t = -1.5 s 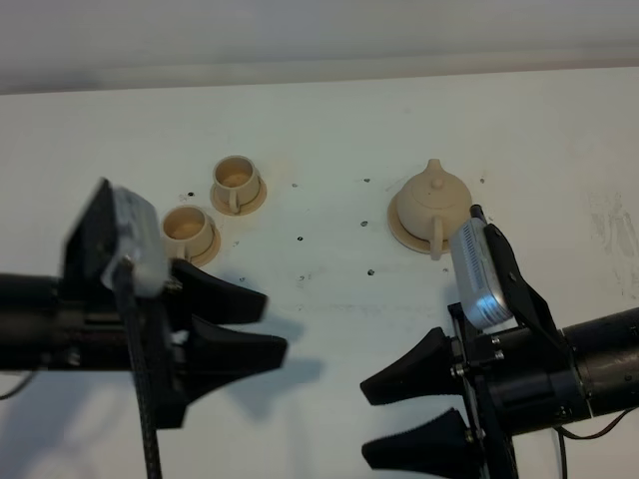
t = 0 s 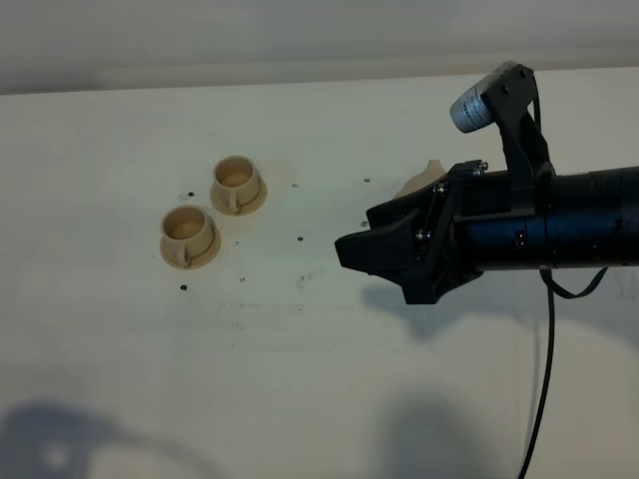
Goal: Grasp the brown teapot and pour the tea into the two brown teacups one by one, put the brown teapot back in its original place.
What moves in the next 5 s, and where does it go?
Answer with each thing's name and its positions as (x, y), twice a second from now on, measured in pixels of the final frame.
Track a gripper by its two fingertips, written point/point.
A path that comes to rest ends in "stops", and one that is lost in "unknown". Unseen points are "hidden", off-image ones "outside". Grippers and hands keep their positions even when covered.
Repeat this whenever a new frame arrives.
right gripper: (368, 219)/(337, 252) (374, 221)/(343, 253) (372, 202)/(344, 221) (378, 151)/(360, 159) (415, 140)/(391, 150) (467, 186)/(420, 192) (460, 228)/(413, 231) (452, 233)/(407, 235) (457, 233)/(413, 232) stops

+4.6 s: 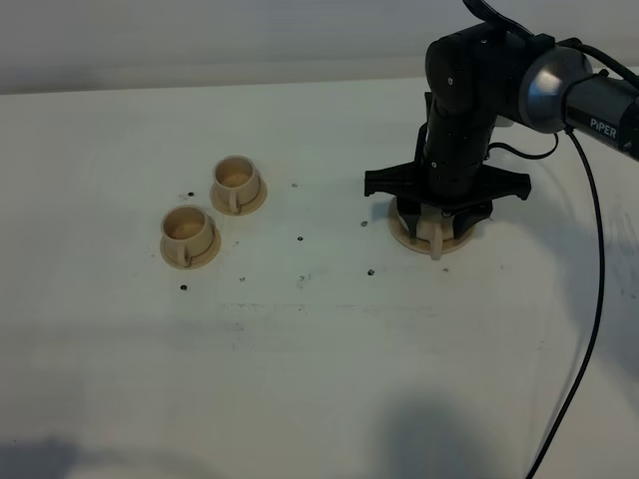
brown teapot: (434, 207) (434, 207) (434, 206) (433, 205) (433, 206) (433, 206) (433, 205) (433, 196) (373, 173) (313, 150) (286, 147)
right gripper: (456, 237)/(413, 237) (456, 239)/(415, 238) (453, 240)/(417, 239) (450, 237)/(424, 237) (446, 238)/(430, 238) (446, 239)/(432, 239) (449, 236)/(435, 237) (452, 222)/(438, 225) (401, 196)/(390, 200) (349, 169)/(341, 176) (327, 161)/(322, 170)

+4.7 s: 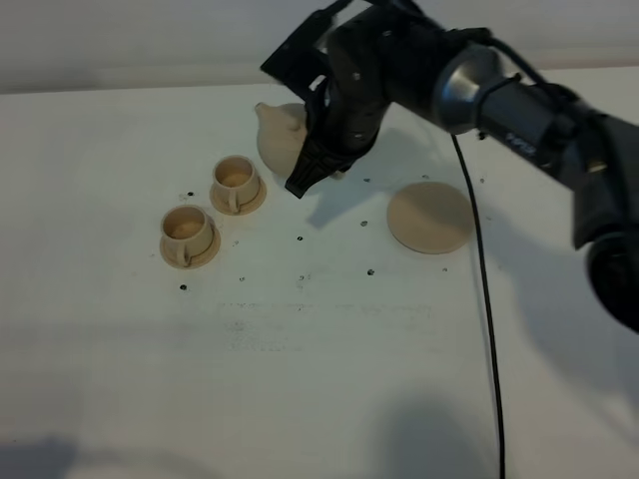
brown teapot: (292, 142) (283, 150) (276, 153) (276, 151) (277, 149) (277, 144) (275, 138) (274, 132) (276, 127) (276, 123) (278, 121)
right gripper: (330, 160)/(323, 168) (326, 161)/(321, 171) (323, 157)/(321, 167) (323, 148)/(324, 158) (323, 141)/(324, 151) (321, 132)/(323, 141) (317, 121)/(320, 129) (312, 110)/(318, 118) (311, 104)/(317, 112) (309, 98)/(315, 106) (310, 95)/(316, 103)

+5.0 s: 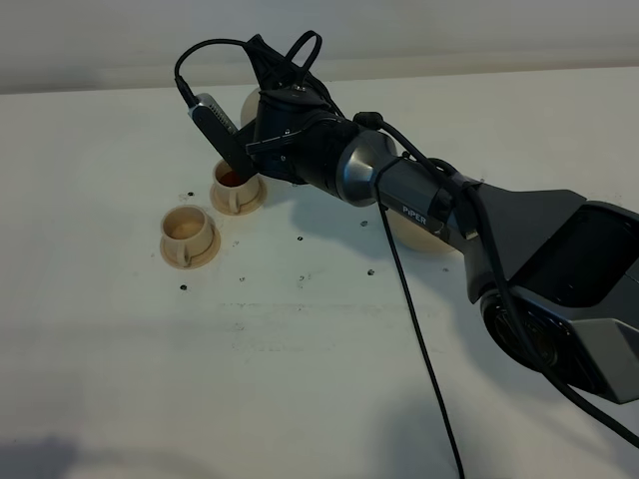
brown teapot: (279, 121) (278, 119) (277, 117) (276, 115) (273, 129) (277, 140) (285, 156) (266, 183) (237, 184) (230, 183) (231, 184)
right gripper: (310, 95)/(316, 103) (309, 92)/(315, 100) (307, 90)/(313, 97) (305, 87)/(312, 94) (311, 107)/(316, 115) (320, 129)/(322, 138) (330, 164)/(326, 174) (309, 192)/(304, 201) (283, 184)/(282, 194) (273, 174)/(274, 184) (274, 174)/(275, 184)

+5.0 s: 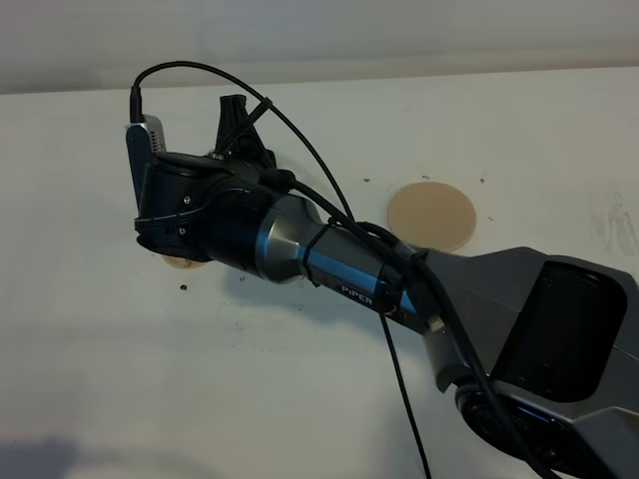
brown teapot: (232, 184) (236, 192) (233, 192) (231, 193) (228, 190) (227, 186) (228, 185) (228, 183) (224, 181) (221, 179) (218, 177)
right gripper: (275, 174)/(276, 184) (280, 176)/(282, 187) (274, 173)/(277, 184) (271, 172)/(274, 183) (267, 167)/(271, 178) (264, 163)/(269, 173) (263, 163)/(269, 173) (263, 159)/(269, 168) (257, 156)/(263, 165) (251, 154)/(259, 163) (247, 151)/(255, 159)

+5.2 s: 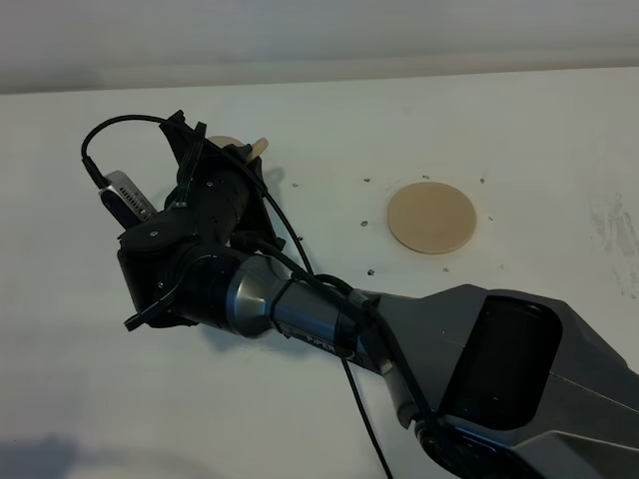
brown teapot: (218, 177) (215, 176) (213, 174) (212, 171) (210, 171) (209, 171) (214, 180) (200, 185) (193, 203) (192, 227) (202, 243)
right gripper: (246, 150)/(254, 158) (240, 147)/(249, 155) (238, 144)/(247, 152) (235, 140)/(245, 148) (232, 139)/(242, 147) (231, 139)/(241, 147) (244, 152)/(252, 161) (241, 170)/(245, 180) (239, 199)/(240, 209) (242, 232)/(238, 242) (253, 253)/(248, 263)

